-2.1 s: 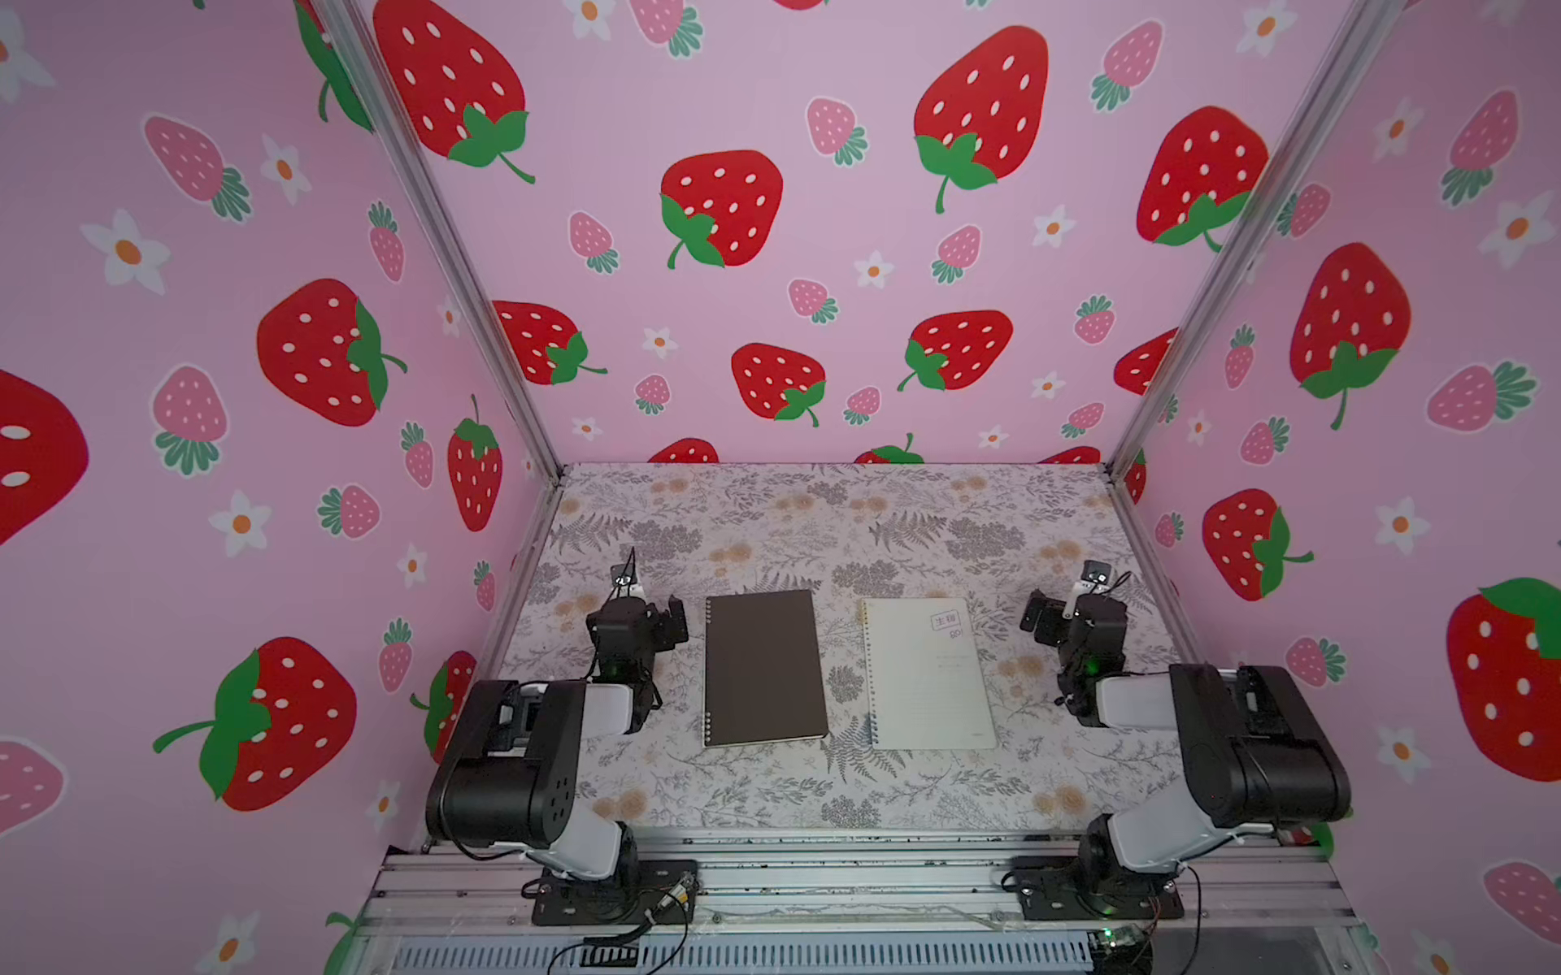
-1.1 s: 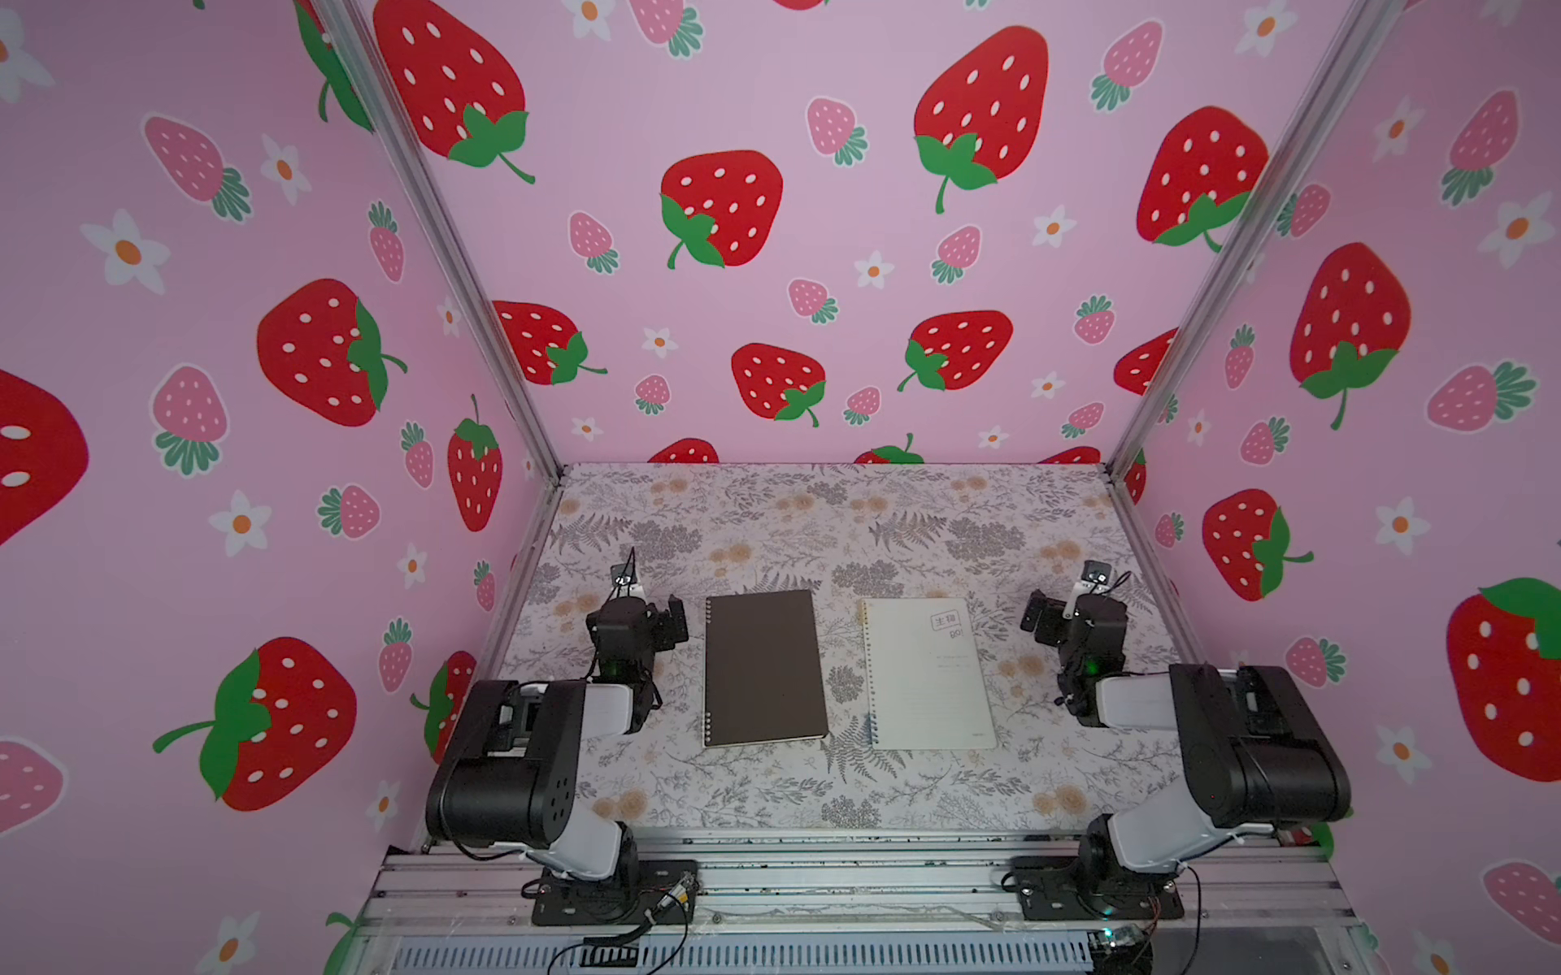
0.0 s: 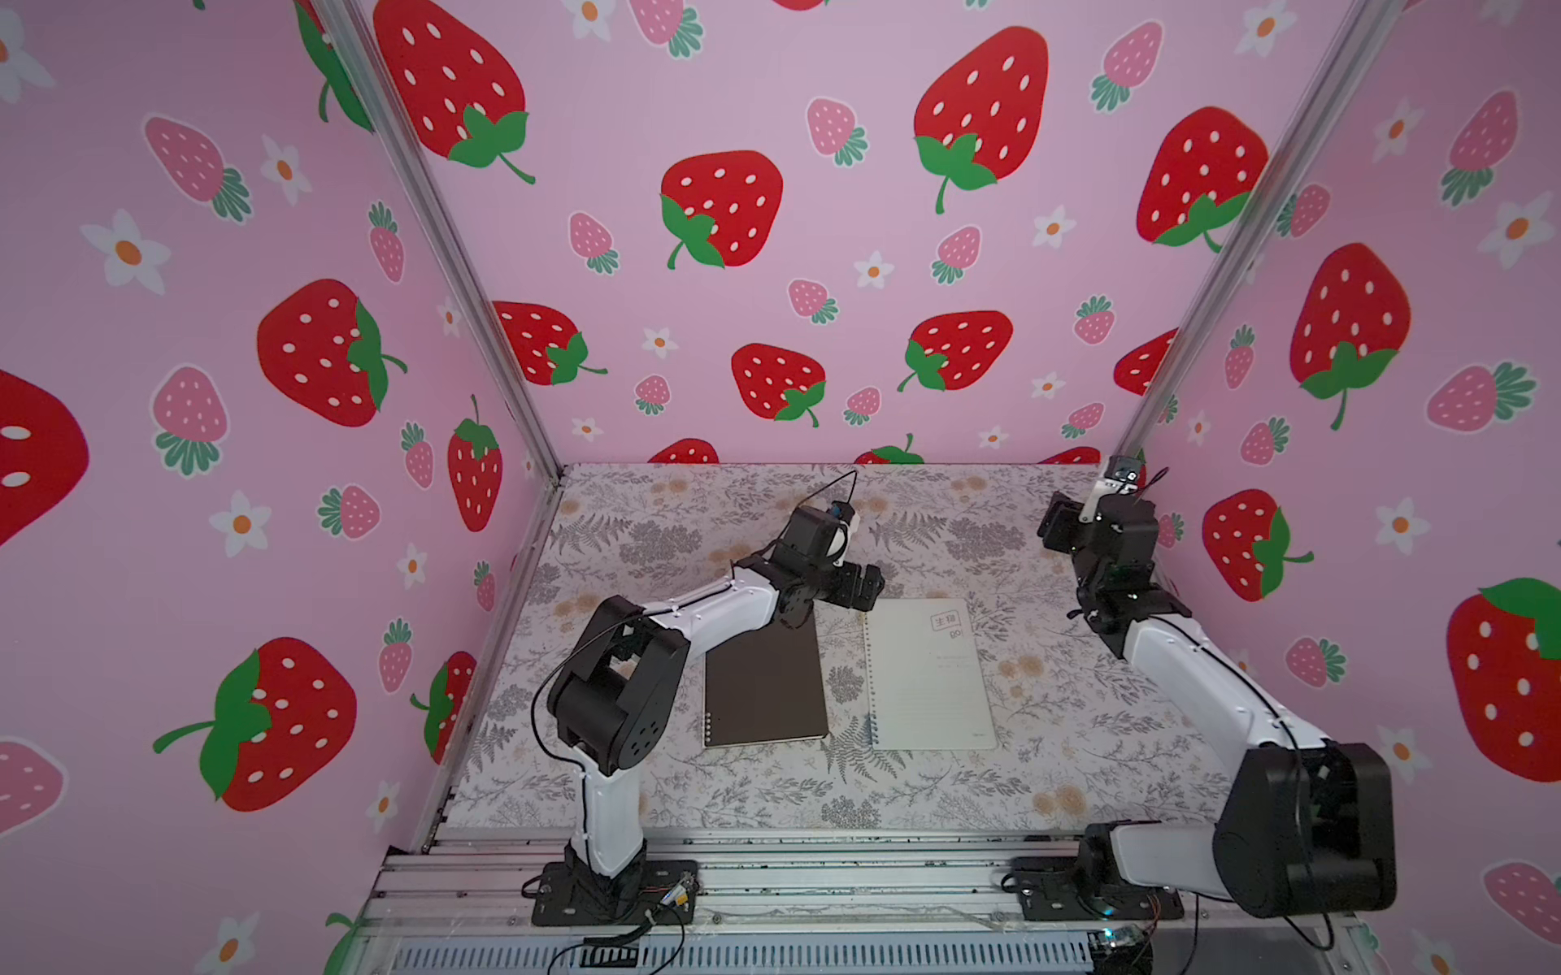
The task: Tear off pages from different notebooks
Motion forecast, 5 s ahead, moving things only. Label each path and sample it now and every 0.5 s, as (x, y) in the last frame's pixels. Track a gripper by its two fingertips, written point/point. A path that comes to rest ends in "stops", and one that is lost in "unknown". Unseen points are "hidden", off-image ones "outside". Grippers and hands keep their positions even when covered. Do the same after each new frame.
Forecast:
cream spiral notebook: (927, 673) (927, 673) (927, 673) (919, 672) (909, 671) (902, 670) (902, 662) (903, 634) (890, 624) (898, 612) (898, 611)
robot's left gripper: (832, 571)/(882, 584) (855, 613)/(898, 626) (852, 624)/(894, 638) (854, 621)/(896, 635) (851, 613)/(893, 627) (849, 610)/(891, 623) (834, 577)/(882, 585) (850, 582)/(898, 594) (864, 578)/(913, 593) (872, 560)/(925, 584) (862, 549)/(910, 575)
robot's right gripper: (1050, 499)/(1094, 510) (973, 618)/(999, 632) (958, 646)/(982, 659) (952, 650)/(971, 660) (946, 648)/(957, 654) (939, 637)/(941, 638) (937, 628)/(938, 628) (927, 570)/(928, 570) (901, 558)/(901, 558) (895, 534)/(895, 534) (883, 531)/(883, 532)

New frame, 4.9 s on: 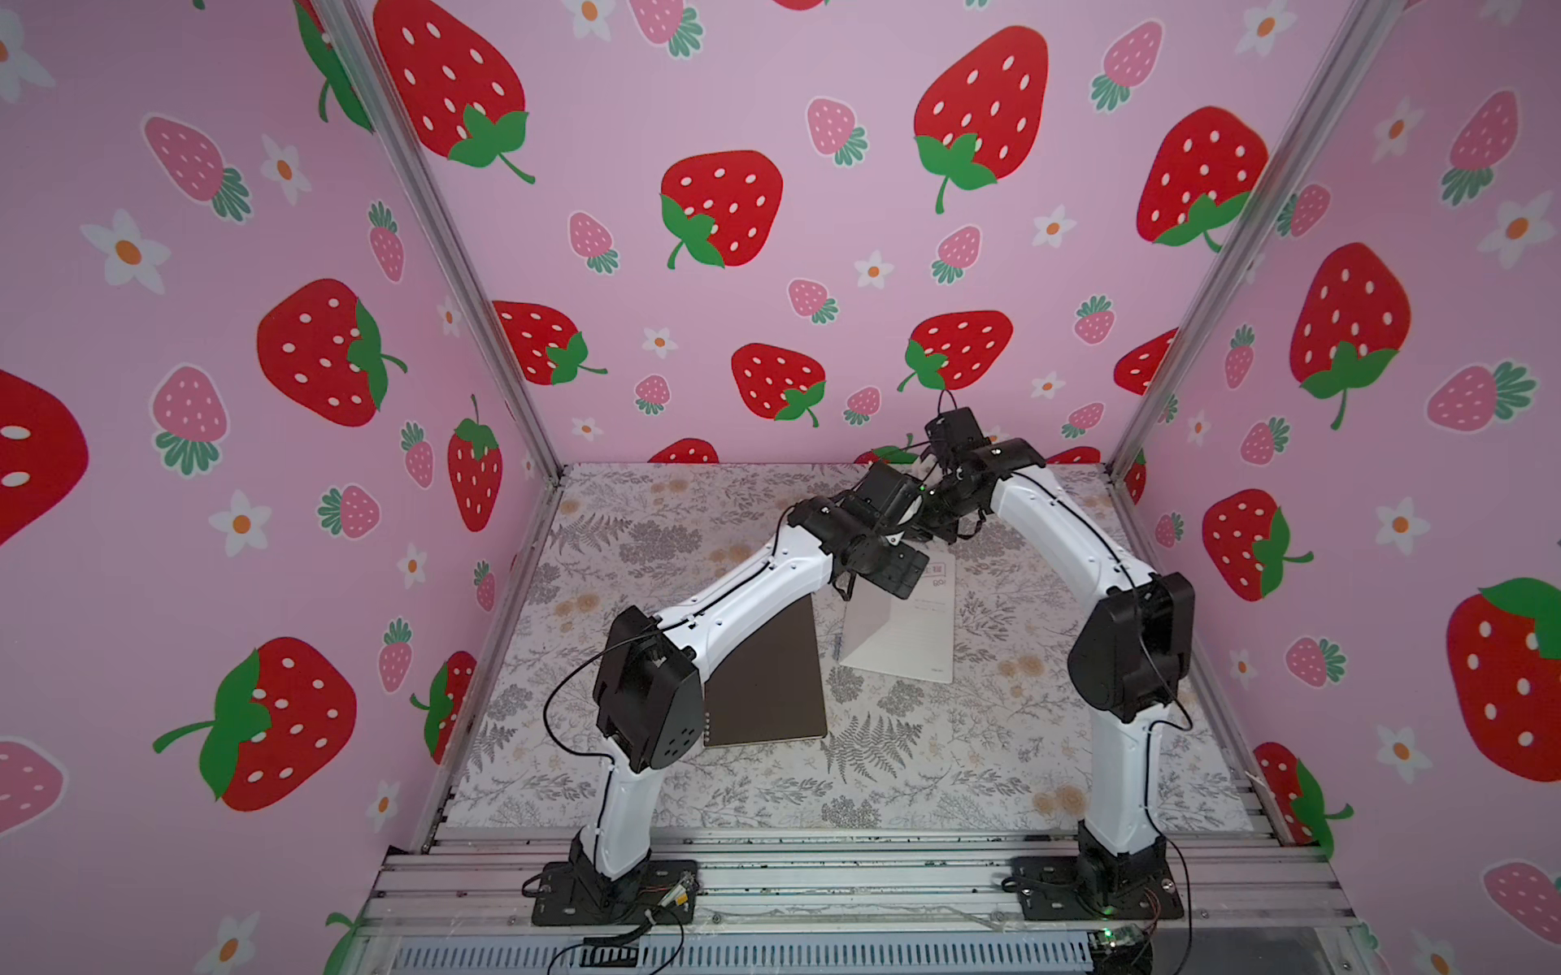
cream spiral notebook: (898, 612) (898, 609) (898, 591) (905, 607) (901, 621) (892, 629) (893, 651) (876, 644) stops
robot's left gripper: (865, 550)/(914, 577) (868, 570)/(901, 596) (868, 602)/(869, 603) (860, 604)/(861, 604) (832, 596)/(833, 597) (806, 614)/(807, 614) (784, 629)/(785, 629) (781, 612)/(781, 613) stops
robot's right gripper: (884, 532)/(885, 533) (873, 517)/(874, 517) (867, 513)/(868, 514) (848, 508)/(891, 536) (928, 472)/(981, 495) (935, 523)/(975, 549) (951, 555)/(990, 582) (949, 610)/(988, 635) (955, 638)/(1001, 659) (959, 653)/(1008, 675) (946, 642)/(987, 664)

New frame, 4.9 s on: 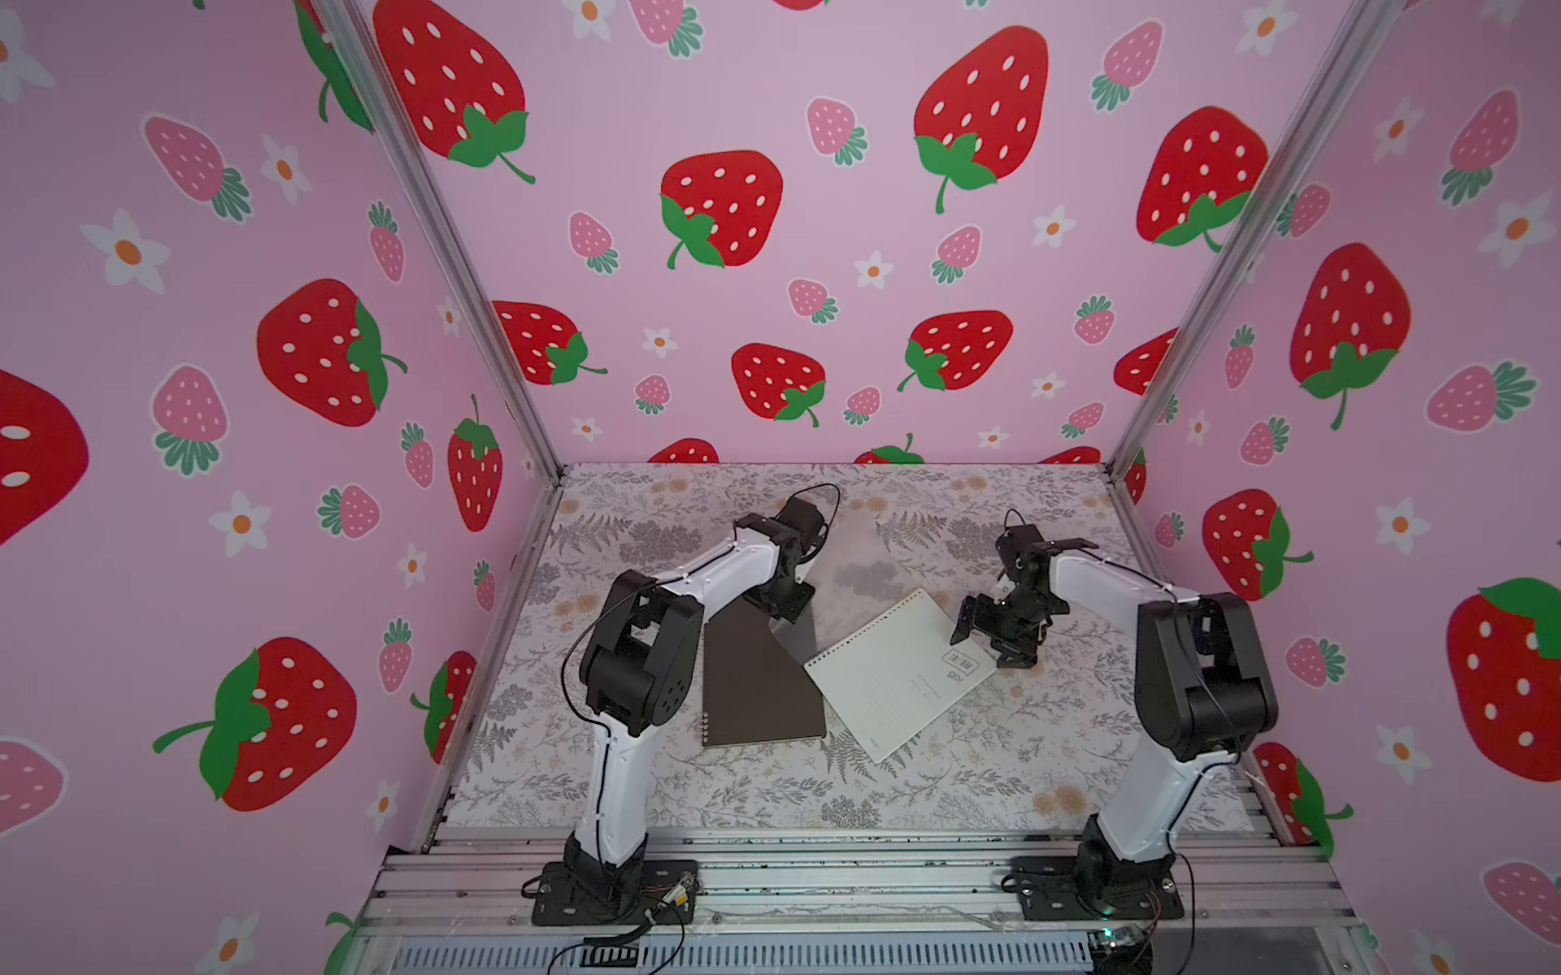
cream spiral notebook: (873, 643) (873, 643) (874, 643) (881, 639) (894, 630) (900, 624) (899, 622) (896, 624) (897, 624) (890, 608) (874, 583)
robot's left gripper: (780, 612)/(780, 612) (779, 611)/(780, 612) (781, 612)/(782, 613) (785, 614)/(785, 614) (784, 580)/(826, 599) (755, 554)/(808, 570) (848, 579)/(894, 617) (868, 584)/(910, 623) (878, 606)/(878, 607) (836, 573)/(837, 574) (837, 569)/(837, 569)
robot's right gripper: (950, 649)/(994, 671) (933, 622)/(967, 644) (919, 588)/(948, 610) (915, 591)/(928, 603) (917, 569)/(918, 570) (919, 556)/(920, 557) (908, 547)/(908, 547) (898, 546)/(899, 547) (884, 538)/(912, 561) (936, 527)/(978, 554) (944, 518)/(972, 536)

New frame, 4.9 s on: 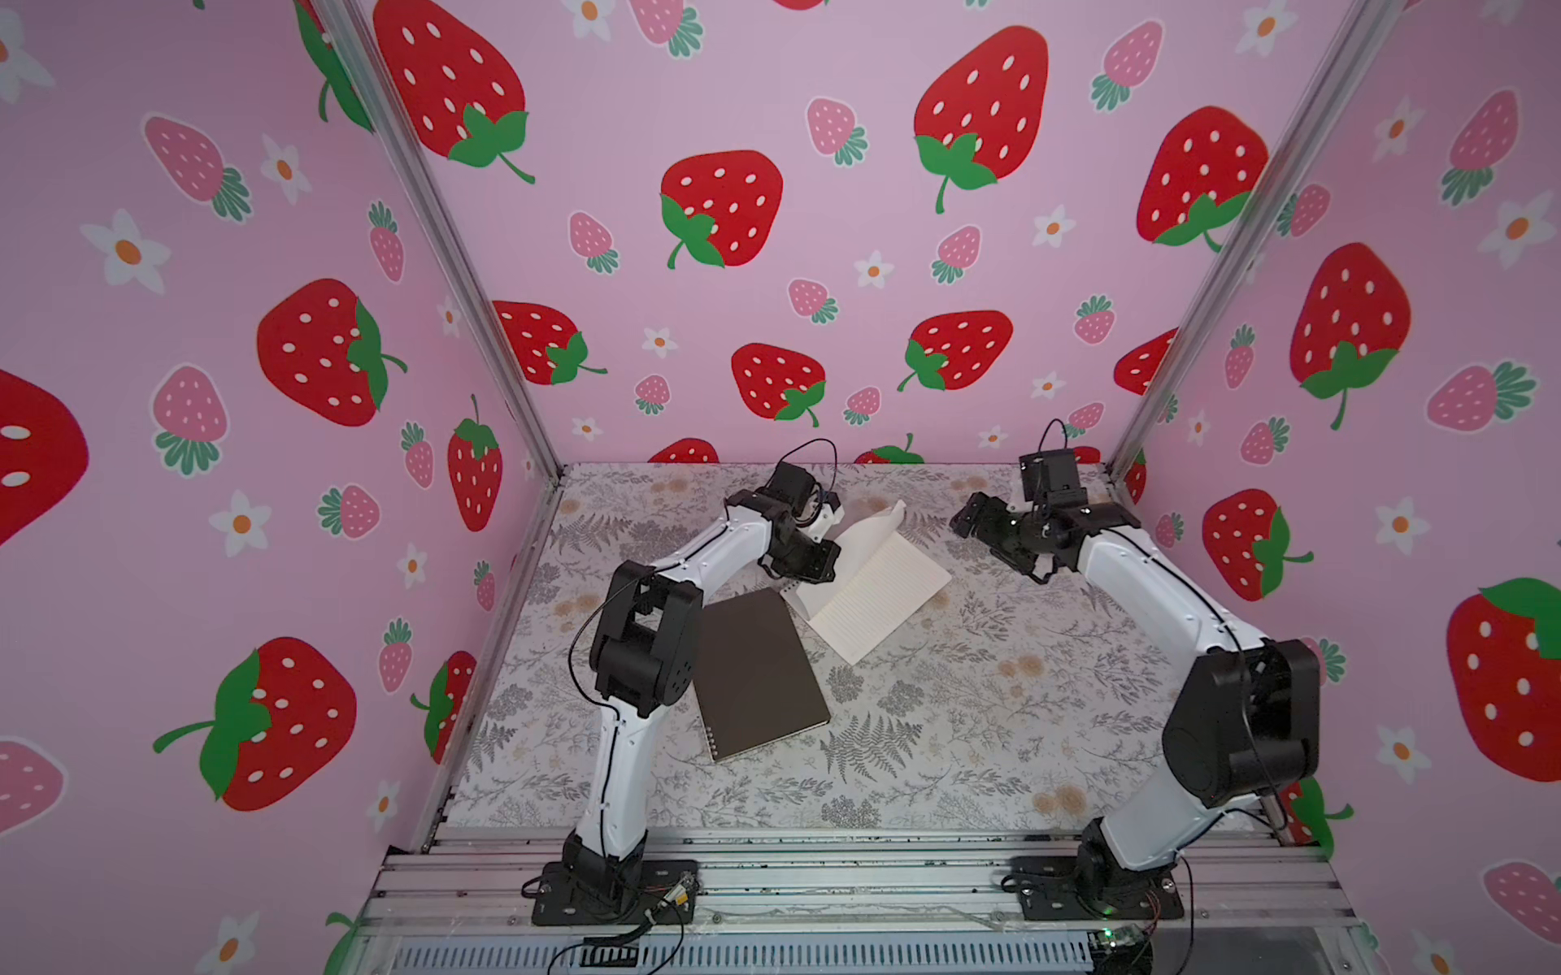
robot's left gripper: (833, 578)/(833, 578) (858, 552)/(858, 552) (827, 573)/(828, 573) (740, 584)/(789, 581) (819, 612)/(862, 594) (844, 597)/(853, 594) (843, 618)/(844, 618) stops
robot's right gripper: (948, 523)/(989, 549) (913, 564)/(914, 565) (913, 601)/(914, 602) (915, 605)/(916, 606) (910, 601)/(911, 601) (969, 564)/(992, 585) (959, 589)/(983, 610) (949, 589)/(970, 610) (944, 581)/(964, 602) (937, 593)/(957, 611) (942, 606)/(943, 607)

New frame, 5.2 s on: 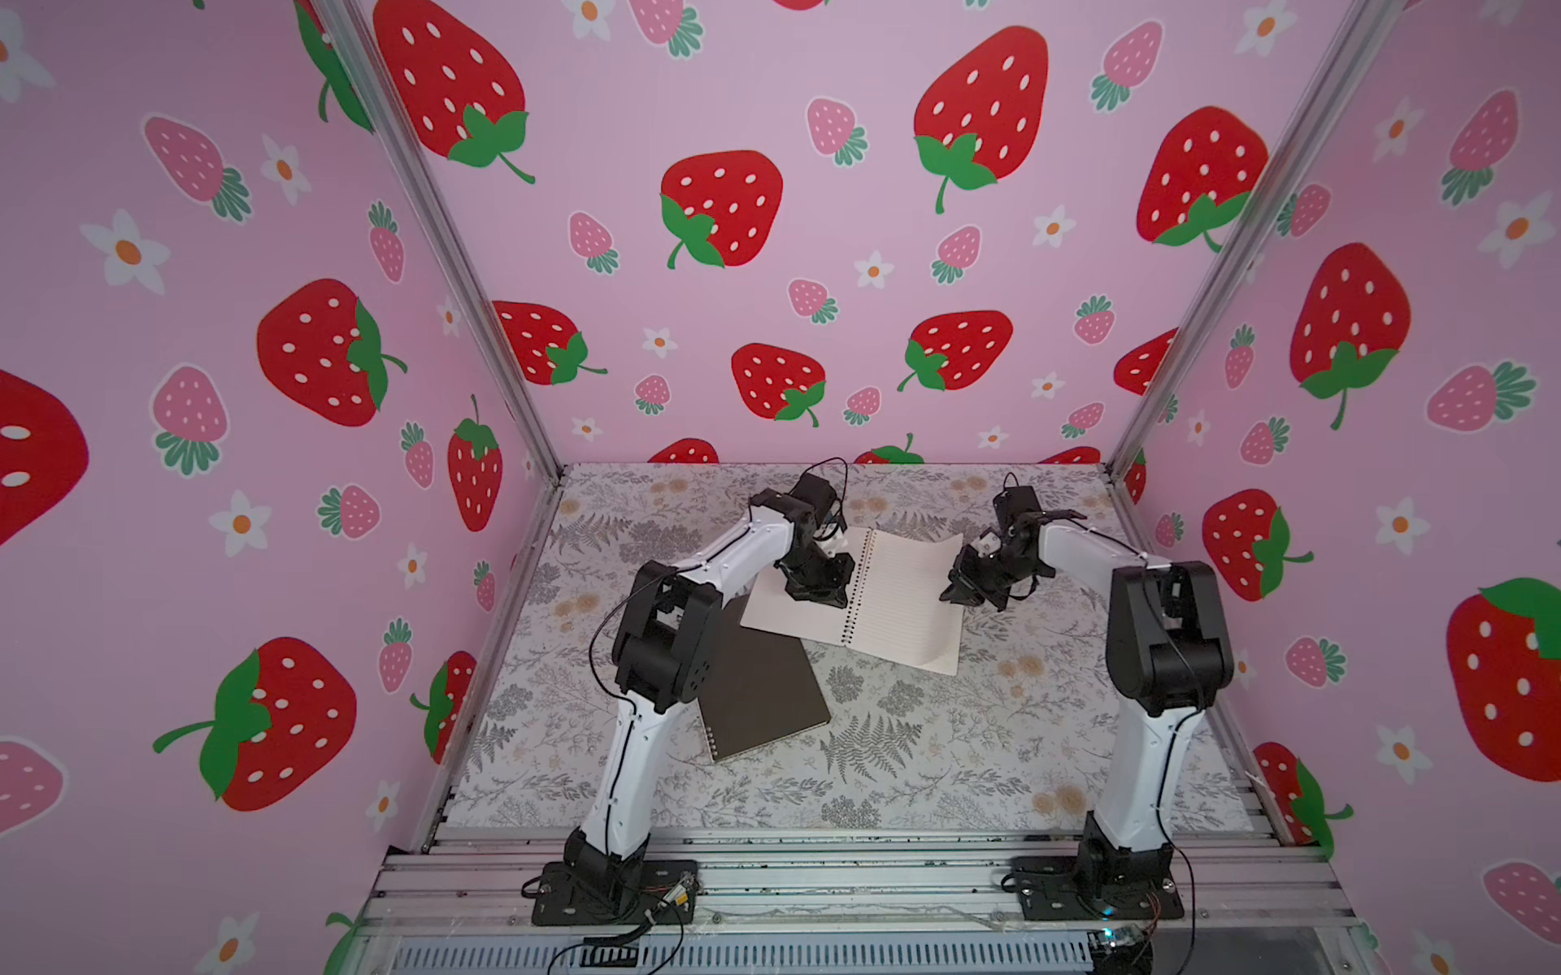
robot's left gripper: (846, 604)/(847, 604) (872, 582)/(912, 597) (871, 581)/(917, 601) (902, 586)/(906, 588) (893, 583)/(894, 583) (901, 630)/(902, 631) (897, 627)/(897, 628) (897, 629)/(898, 629) (887, 608)/(909, 628) (817, 554)/(863, 560) (785, 626)/(830, 611)
robot's right gripper: (938, 598)/(939, 598) (926, 561)/(926, 561) (918, 550)/(918, 551) (912, 554)/(912, 555) (908, 534)/(941, 576) (908, 507)/(944, 540) (936, 534)/(974, 561) (935, 557)/(952, 577) (933, 572)/(933, 573) (934, 562)/(935, 563) (919, 513)/(919, 514)

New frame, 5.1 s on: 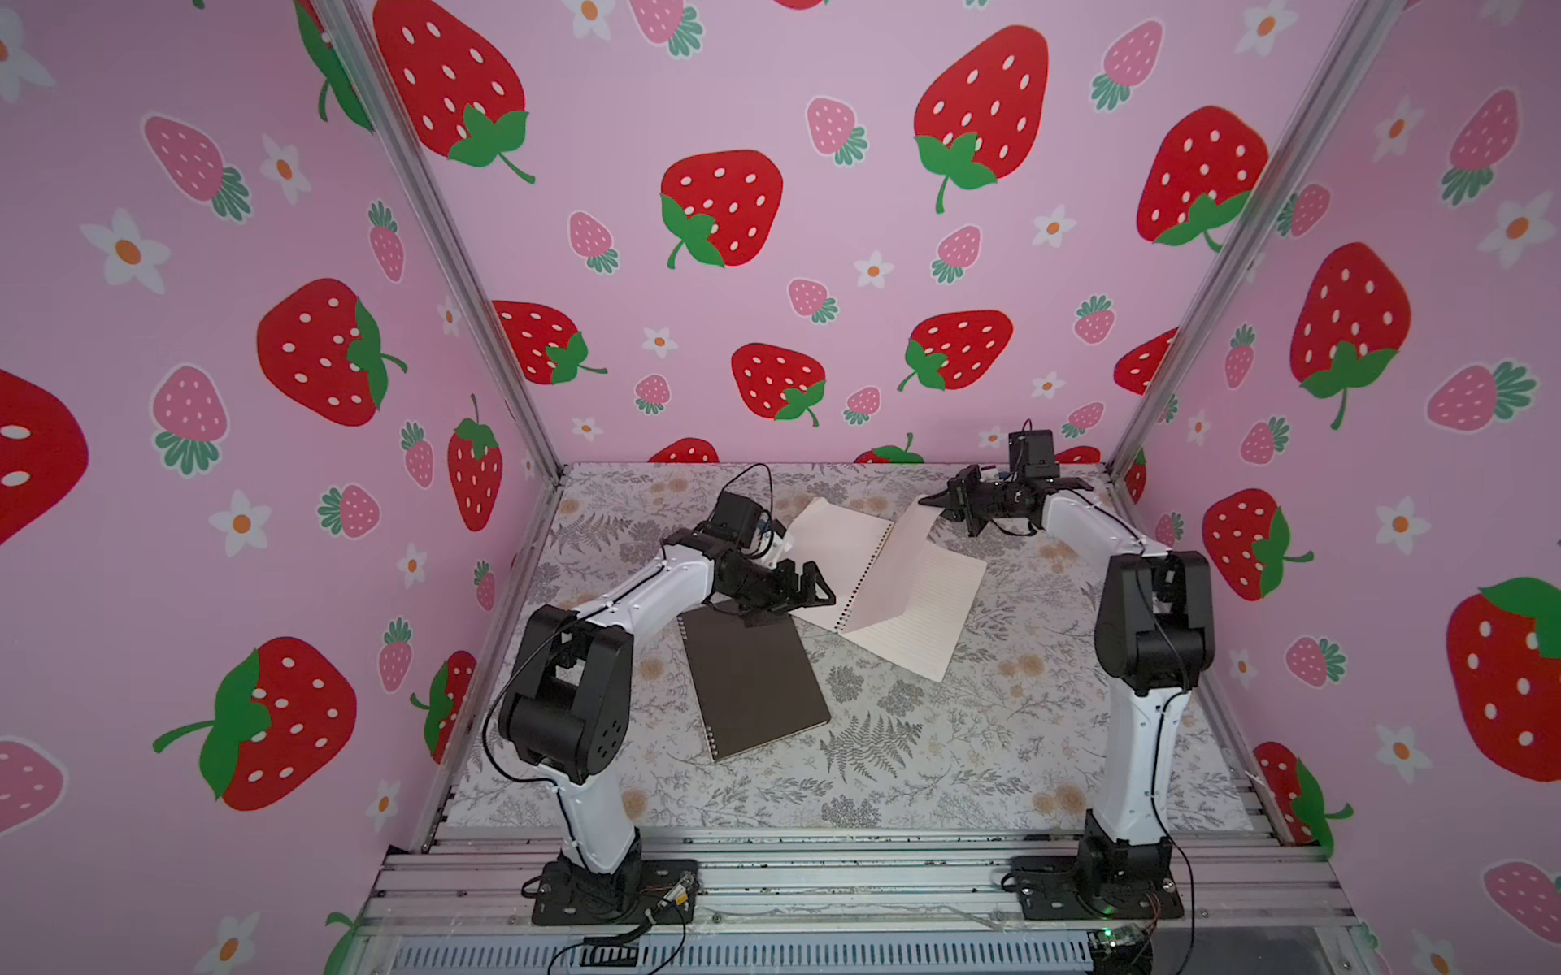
cream spiral notebook: (876, 587) (895, 570) (892, 590) (889, 609) (885, 626) (883, 627) (889, 632) (897, 635) (903, 633) stops
robot's left gripper: (788, 617)/(832, 601) (803, 602)/(836, 571) (797, 474)/(828, 443) (814, 507)/(844, 478) (842, 522)/(865, 497) (865, 544)/(876, 518) (872, 560)/(878, 539) (869, 588)/(873, 574) (876, 582)/(876, 581) (870, 588)/(870, 587) (866, 591)/(866, 590)
robot's right gripper: (920, 502)/(920, 502) (920, 473)/(920, 474) (914, 494)/(915, 495) (913, 516)/(913, 516) (907, 527)/(908, 528) (905, 524)/(906, 525) (903, 524)/(903, 524) (900, 521)/(900, 521) (900, 528)/(901, 528) (921, 540)/(922, 540) (888, 536)/(889, 536)

